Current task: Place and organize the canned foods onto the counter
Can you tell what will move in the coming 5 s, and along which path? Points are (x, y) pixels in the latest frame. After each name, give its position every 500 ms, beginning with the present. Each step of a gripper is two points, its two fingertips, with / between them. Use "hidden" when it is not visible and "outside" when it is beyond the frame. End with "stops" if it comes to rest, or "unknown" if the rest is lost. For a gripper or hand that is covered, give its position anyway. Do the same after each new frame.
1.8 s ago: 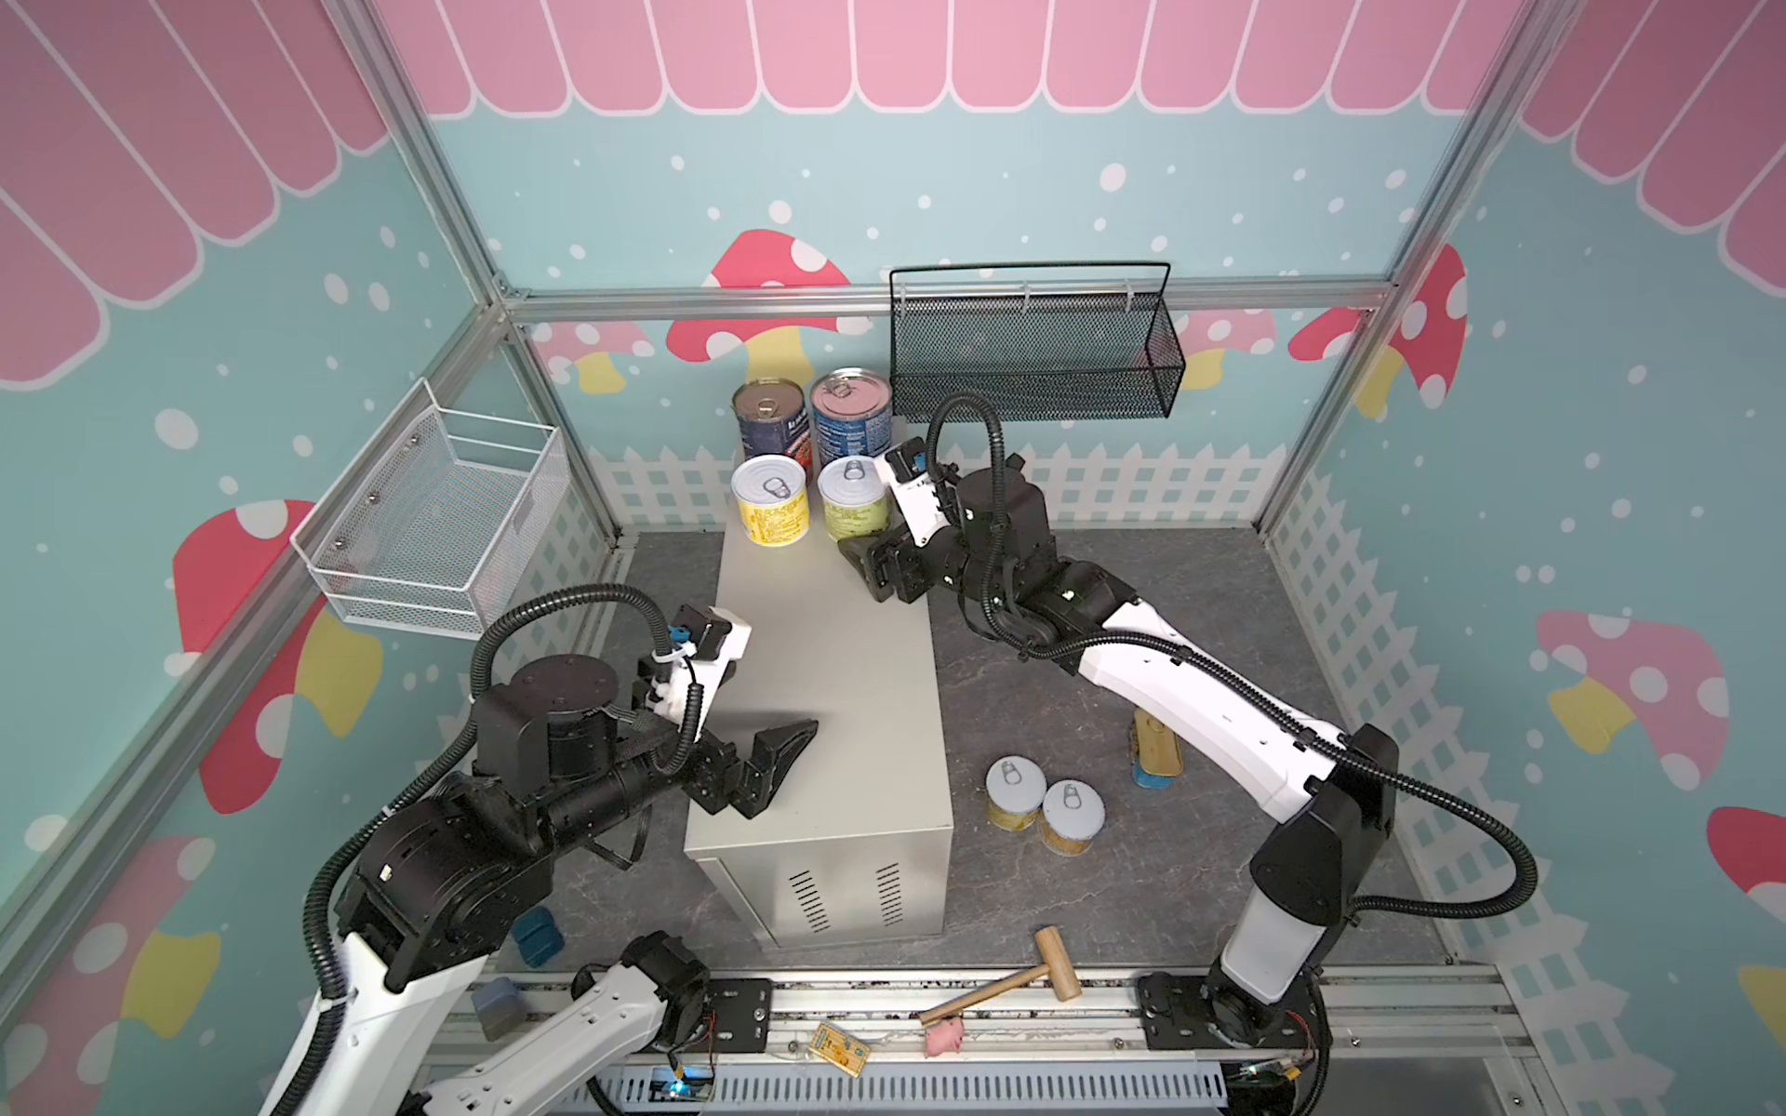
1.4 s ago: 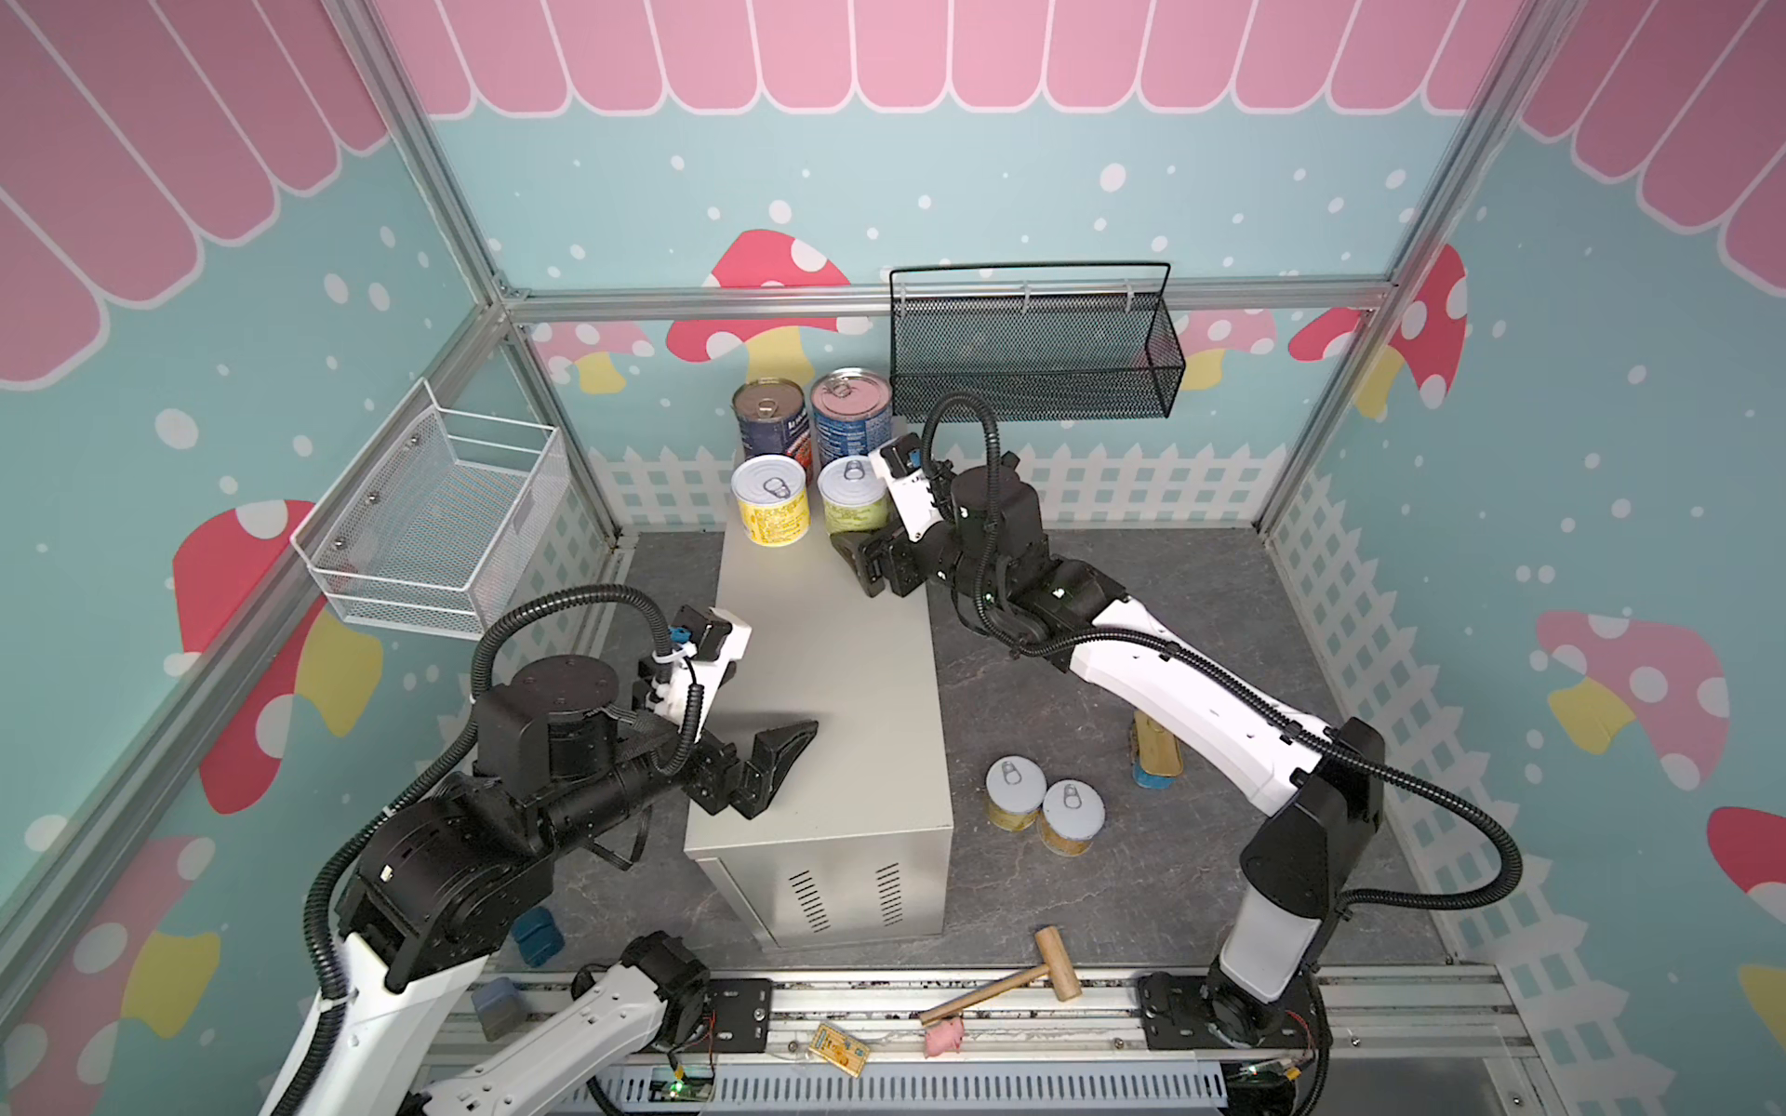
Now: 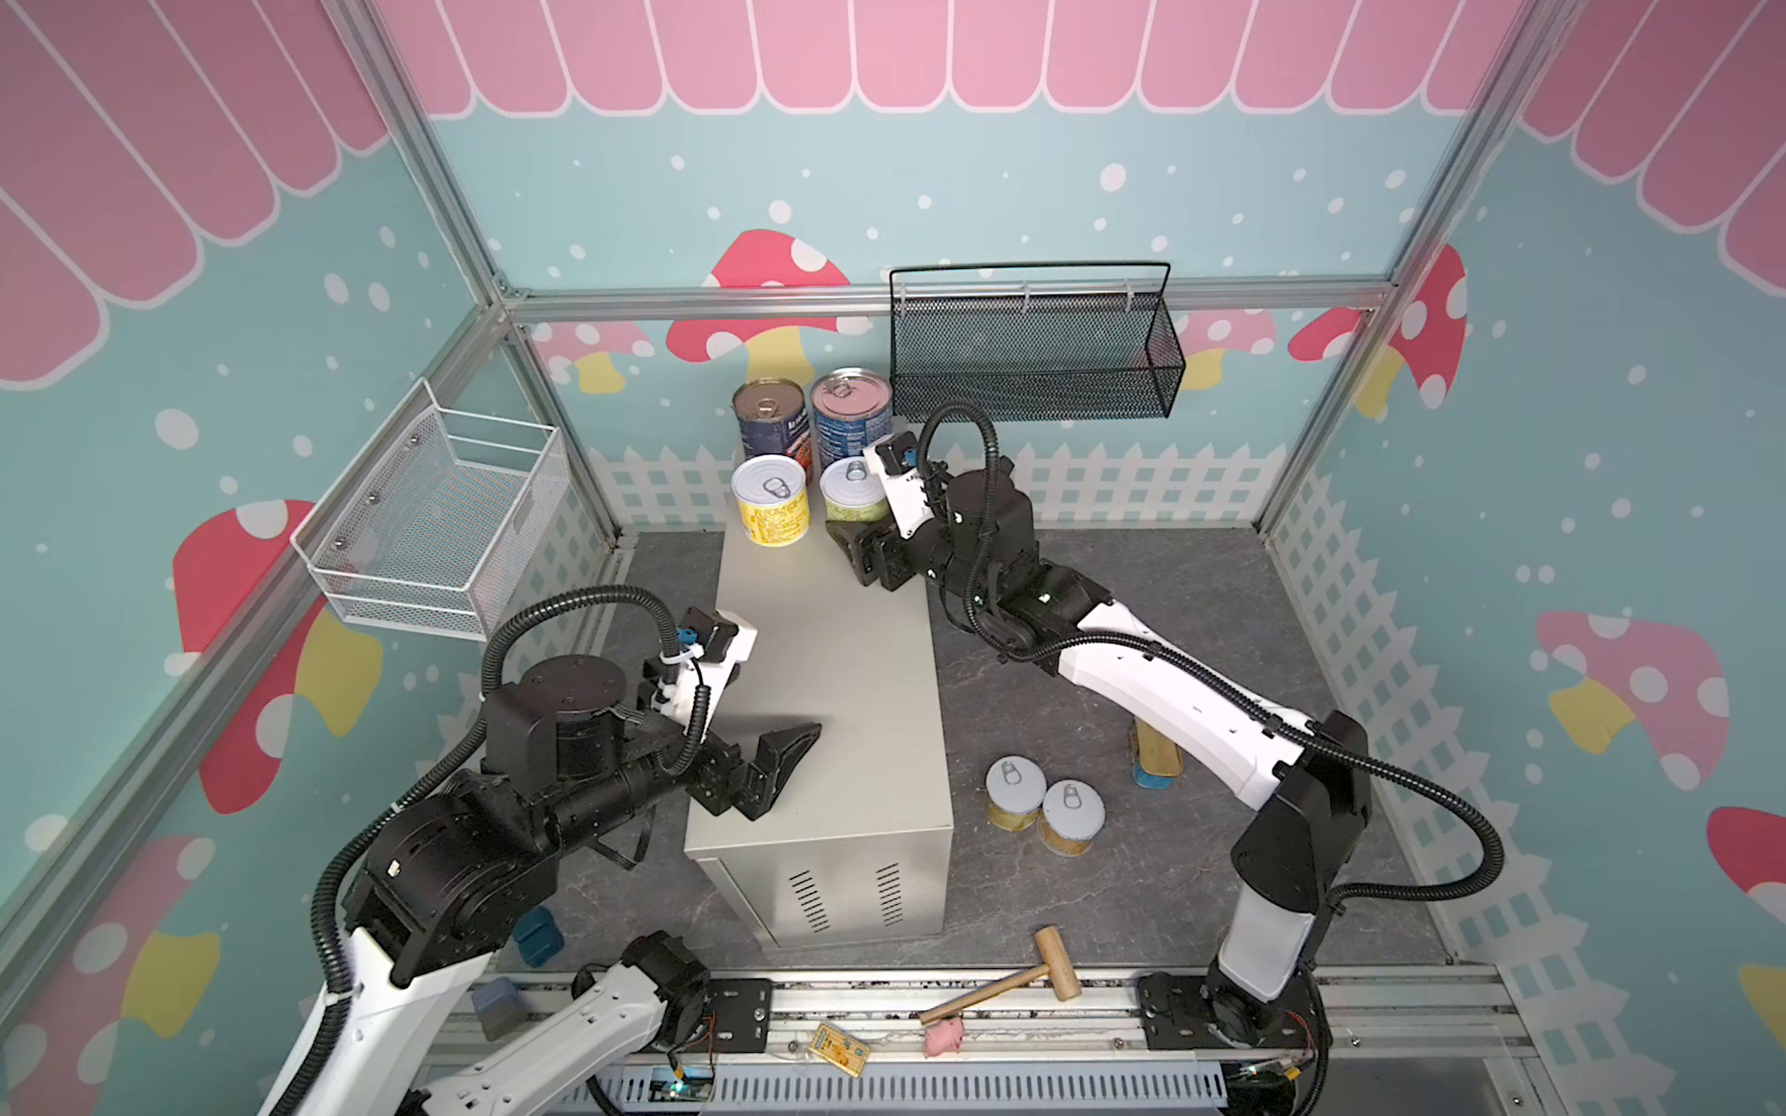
robot's left gripper: (742, 672)/(818, 730) (742, 672)/(817, 730) (741, 672)/(817, 730) (740, 672)/(816, 730) (725, 659)/(807, 711) (698, 613)/(790, 640) (700, 560)/(784, 568) (713, 537)/(793, 544) (715, 530)/(794, 537) (650, 571)/(741, 570) (660, 624)/(749, 632)
robot's right gripper: (829, 525)/(881, 491) (830, 527)/(881, 493) (827, 530)/(878, 494) (820, 536)/(877, 496) (864, 568)/(929, 522) (907, 591)/(975, 544) (927, 599)/(996, 546) (924, 604)/(991, 549) (915, 606)/(979, 551) (860, 579)/(921, 525) (841, 548)/(905, 501)

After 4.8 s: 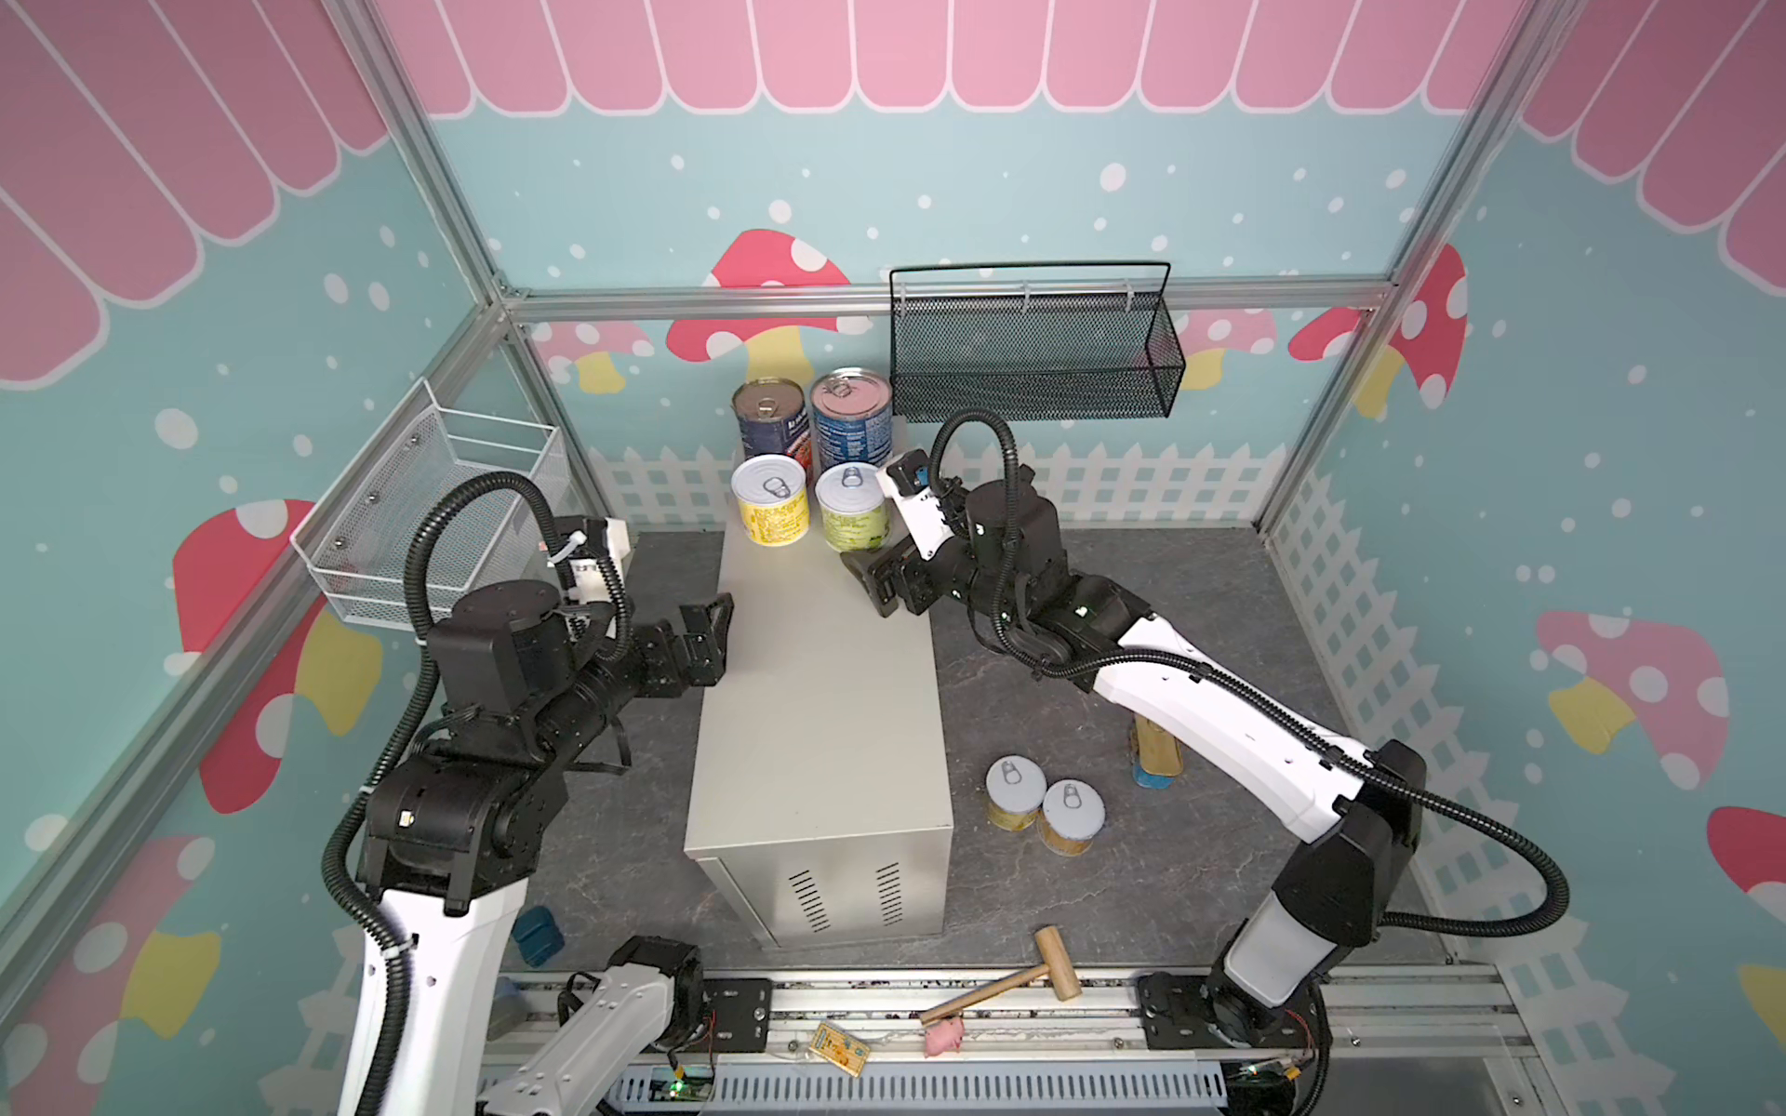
robot's left gripper: (635, 603)/(729, 602) (679, 637)/(765, 653) stops
robot's right gripper: (845, 556)/(908, 507) (832, 539)/(895, 494) stops

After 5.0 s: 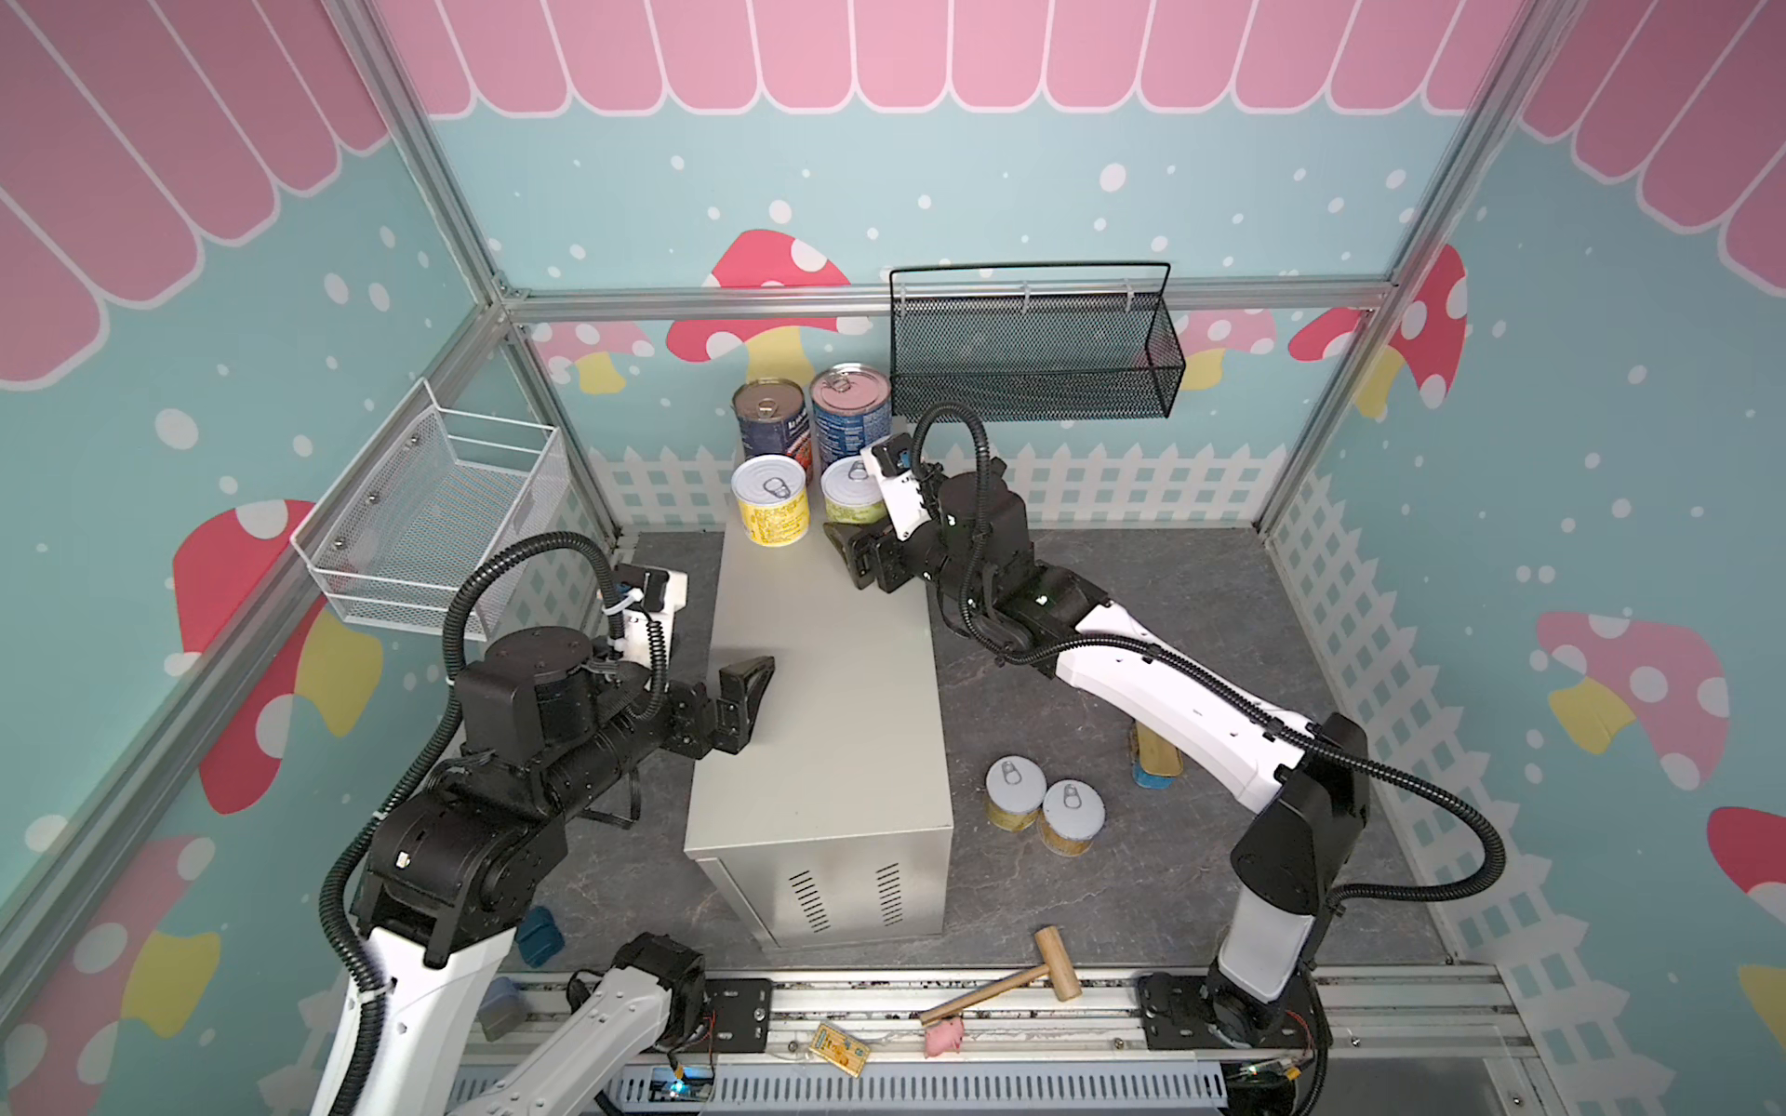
orange-label can with white lid: (1072, 817) (1072, 817) (1072, 817) (1072, 817) (1072, 817) (1072, 817) (1072, 817) (1072, 817) (1072, 817) (1072, 812) (1068, 754)
robot's left gripper: (682, 640)/(771, 664) (684, 639)/(772, 663) (682, 641)/(771, 665) (681, 643)/(770, 667) (683, 642)/(772, 667) (689, 625)/(776, 653) (820, 647)/(893, 700) (857, 668)/(936, 731) (835, 656)/(916, 719) (838, 647)/(921, 709) (835, 634)/(924, 685)
robot's right gripper: (827, 528)/(886, 490) (885, 543)/(953, 502) (900, 524)/(967, 491) (892, 518)/(959, 485) (927, 518)/(999, 488) (996, 616)/(1070, 591) (1050, 718)/(1124, 713) (1048, 797)/(1119, 793) (1043, 837)/(1114, 830) (1035, 816)/(1099, 807) (1044, 813)/(1097, 800)

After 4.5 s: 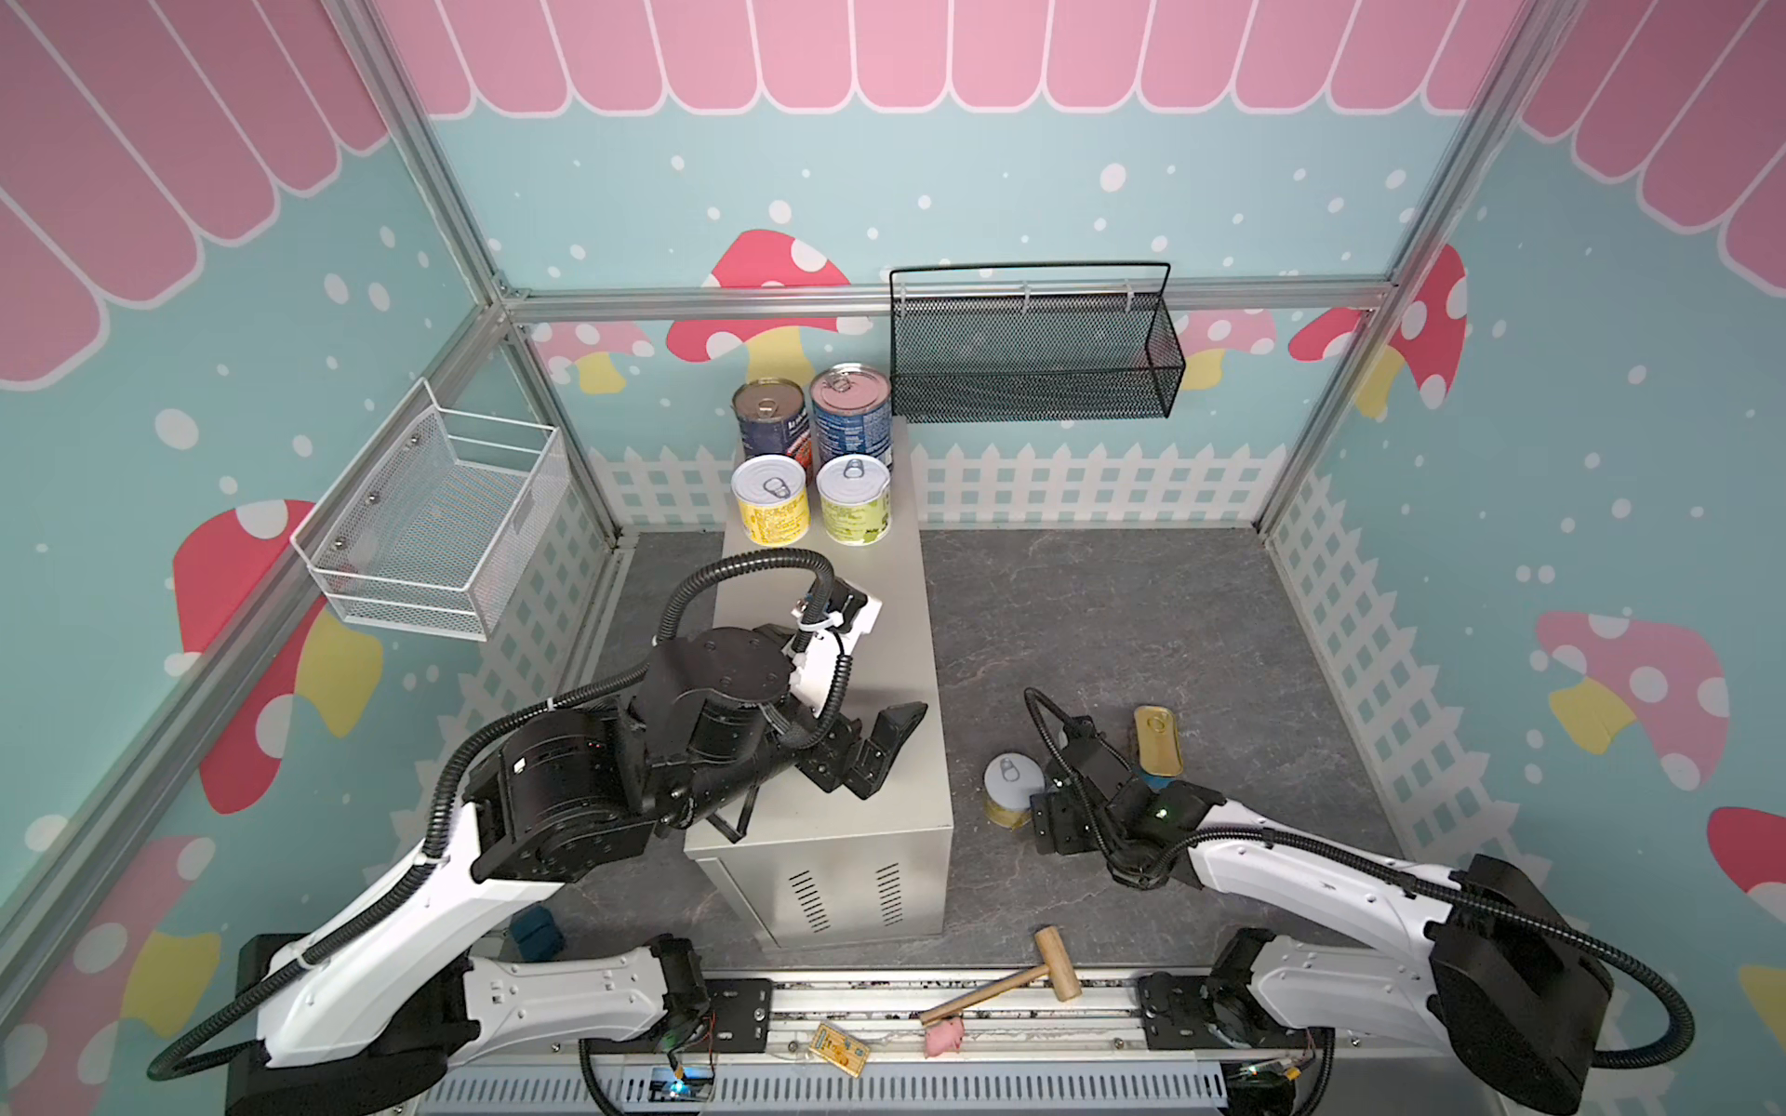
orange-label can with white lid: (1072, 812) (1068, 754) (1064, 697) (970, 601) (892, 597) (835, 620) (824, 624) (827, 619) (821, 610) (813, 601) (805, 594)
robot's left gripper: (838, 647)/(921, 709) (835, 634)/(924, 685) (794, 652)/(882, 706) (716, 648)/(805, 716) (701, 643)/(790, 717) (706, 658)/(793, 729) (722, 654)/(810, 723) (760, 619)/(851, 669) (778, 601)/(858, 635) (764, 597)/(835, 624) (746, 600)/(812, 632)
robot's right gripper: (1035, 816)/(1099, 807) (1044, 813)/(1097, 800) (1037, 711)/(1092, 682) (945, 600)/(991, 552) (853, 648)/(886, 588) (801, 649)/(835, 584) (793, 629)/(837, 555) (941, 659)/(1000, 576) (939, 700)/(993, 619) (915, 699)/(963, 612) (896, 690)/(944, 602)

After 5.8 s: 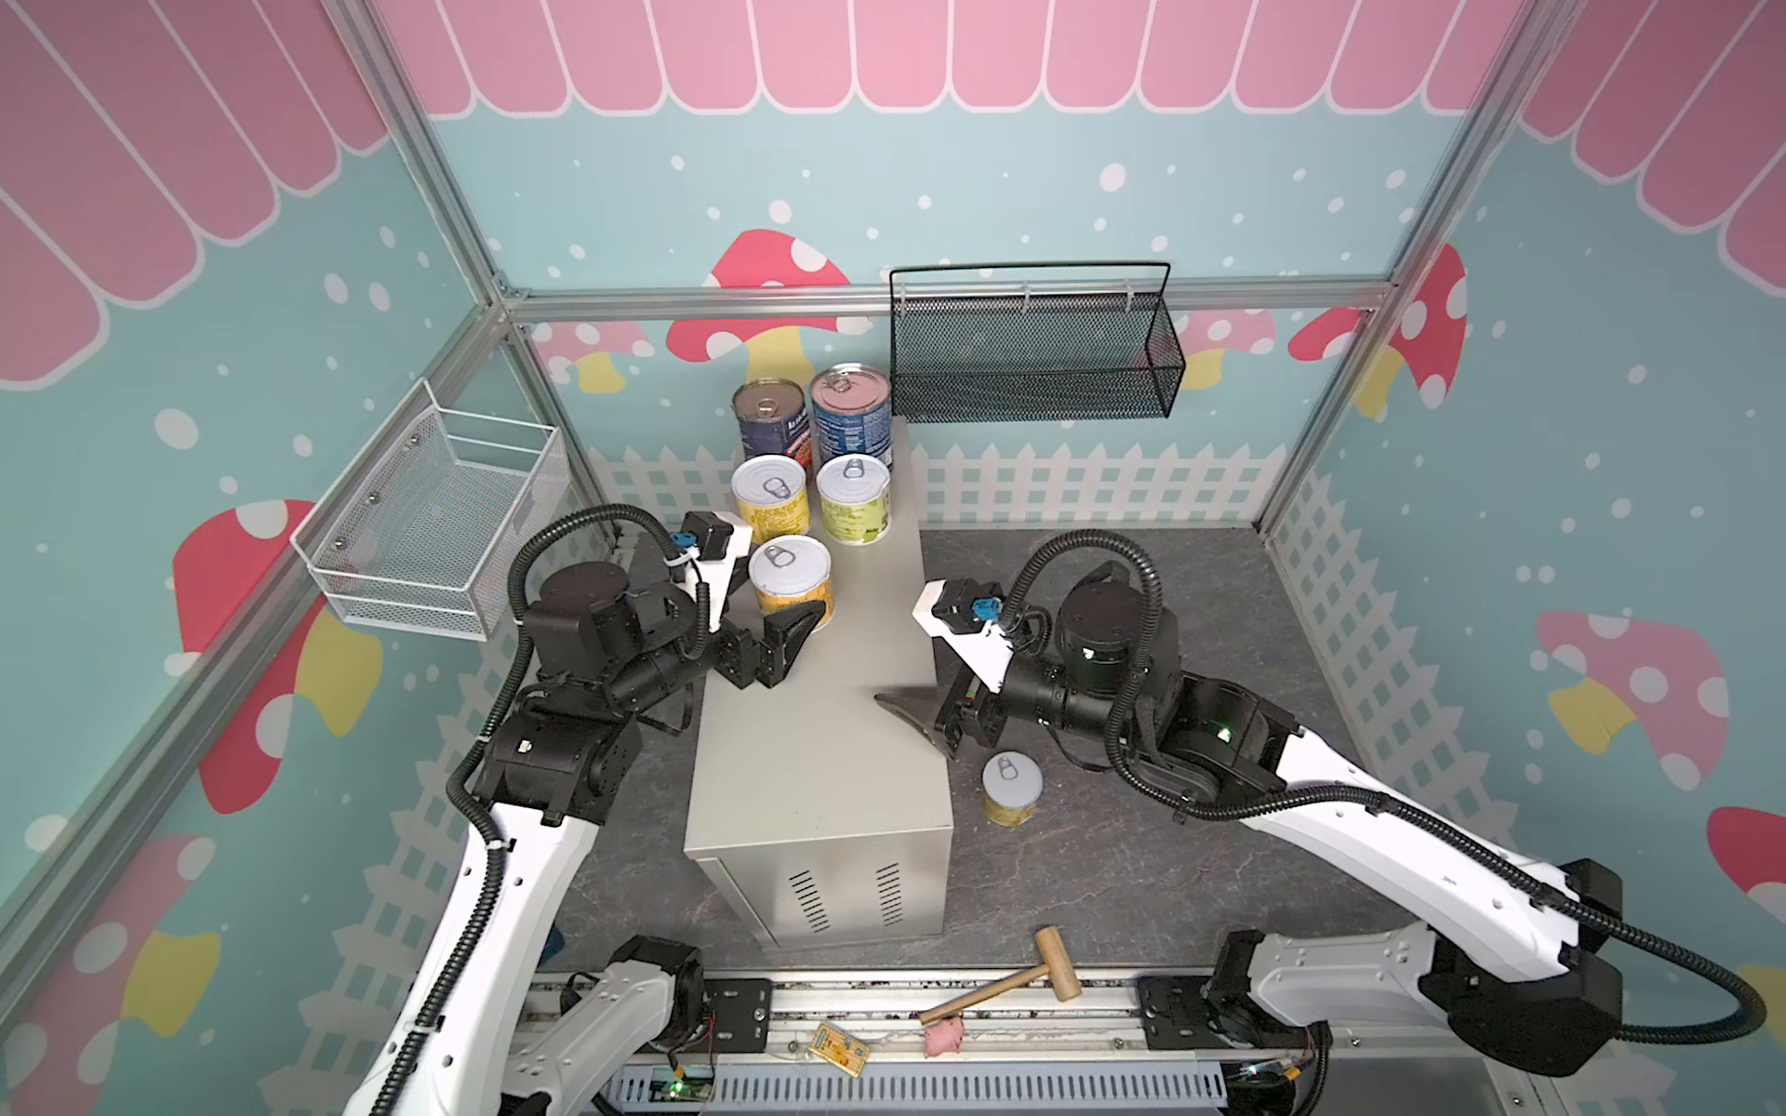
robot's left gripper: (759, 564)/(822, 607) (766, 561)/(821, 599) (754, 566)/(808, 600) (756, 552)/(819, 590) (766, 551)/(818, 582) (765, 553)/(818, 584) (751, 553)/(805, 581) (754, 548)/(805, 576) (755, 545)/(806, 573) (746, 546)/(813, 581) (653, 563)/(746, 582)
robot's right gripper: (878, 697)/(922, 610) (865, 704)/(906, 618) (832, 680)/(875, 596) (831, 666)/(878, 585) (847, 664)/(896, 584) (827, 657)/(876, 579) (831, 653)/(880, 576) (843, 648)/(894, 571) (848, 650)/(899, 573) (852, 639)/(908, 568) (843, 603)/(892, 547)

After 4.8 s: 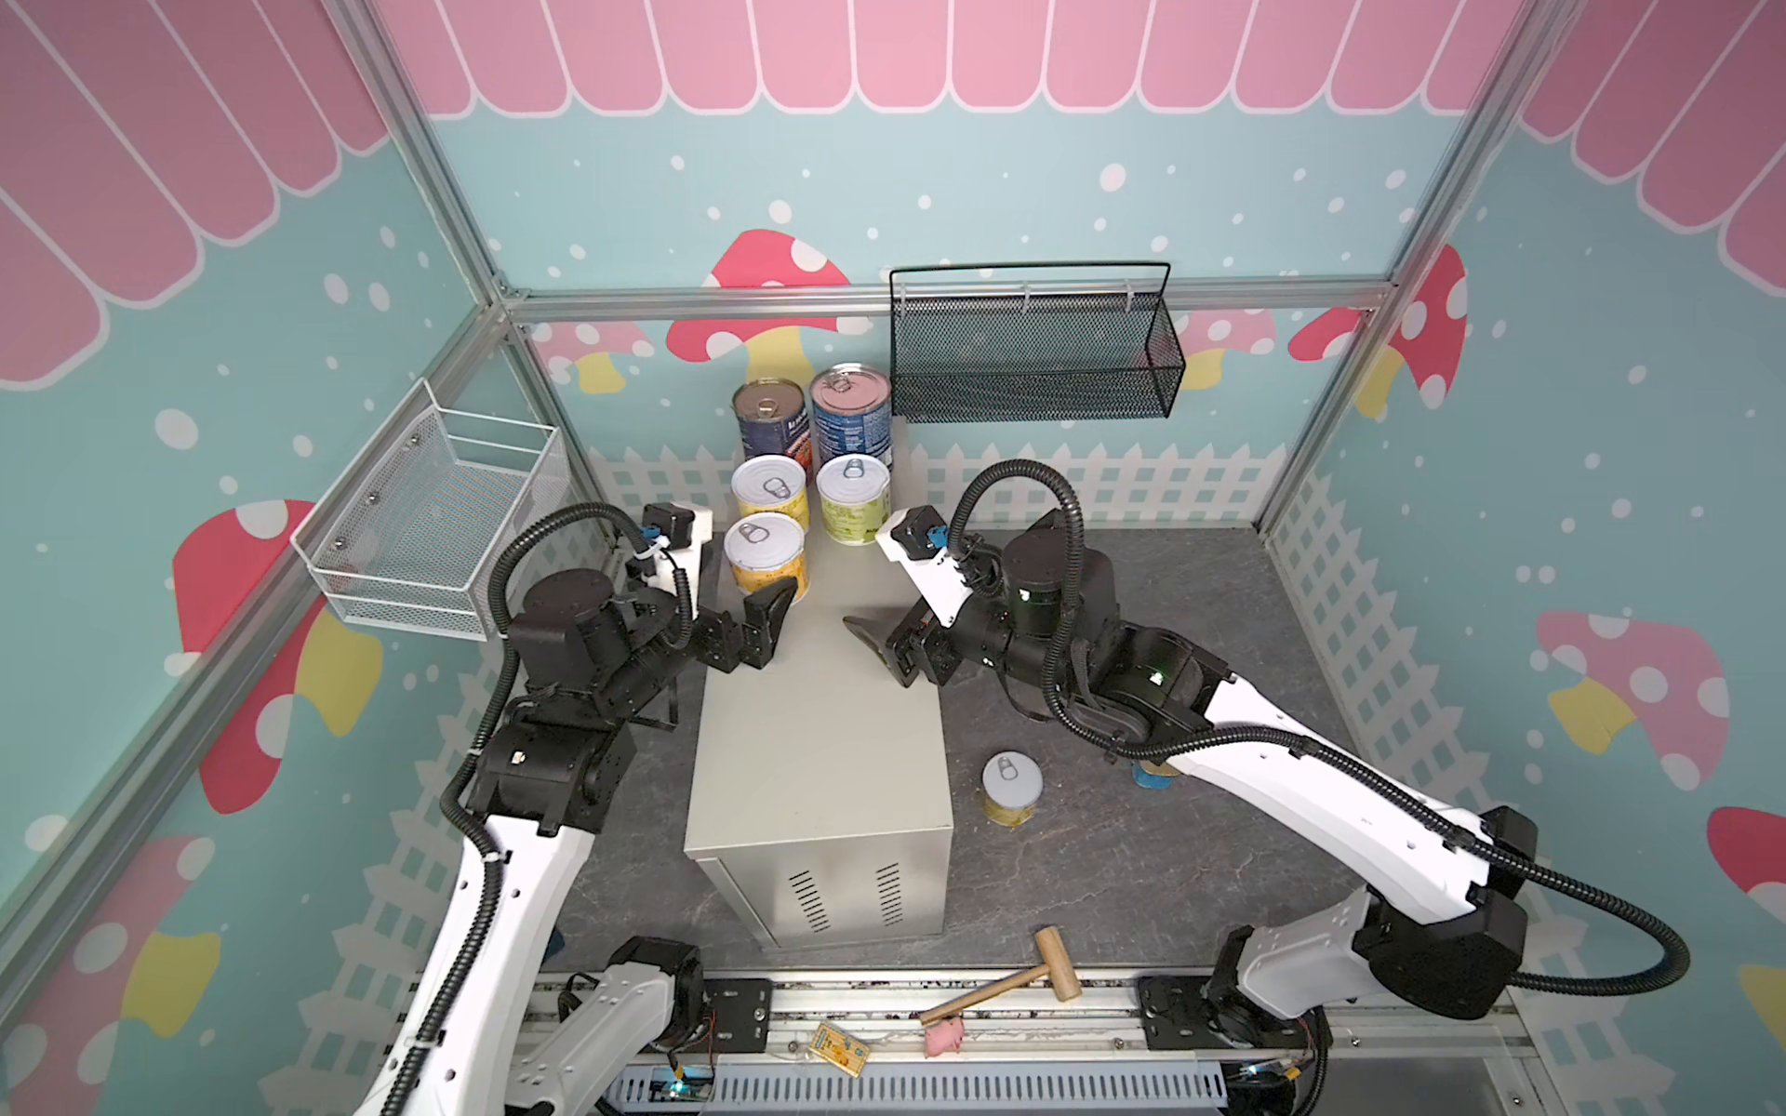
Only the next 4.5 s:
robot's left gripper: (713, 552)/(792, 583) (603, 588)/(703, 587) (617, 577)/(707, 568) (638, 566)/(723, 560) (647, 566)/(730, 560) (653, 565)/(735, 561) (633, 556)/(713, 545) (651, 527)/(721, 521) (664, 520)/(730, 516) (671, 520)/(736, 517)
robot's right gripper: (847, 620)/(901, 557) (829, 582)/(869, 543) (840, 574)/(882, 543) (841, 586)/(887, 553) (847, 586)/(896, 552) (851, 589)/(900, 554) (856, 591)/(906, 557) (863, 589)/(913, 555) stops

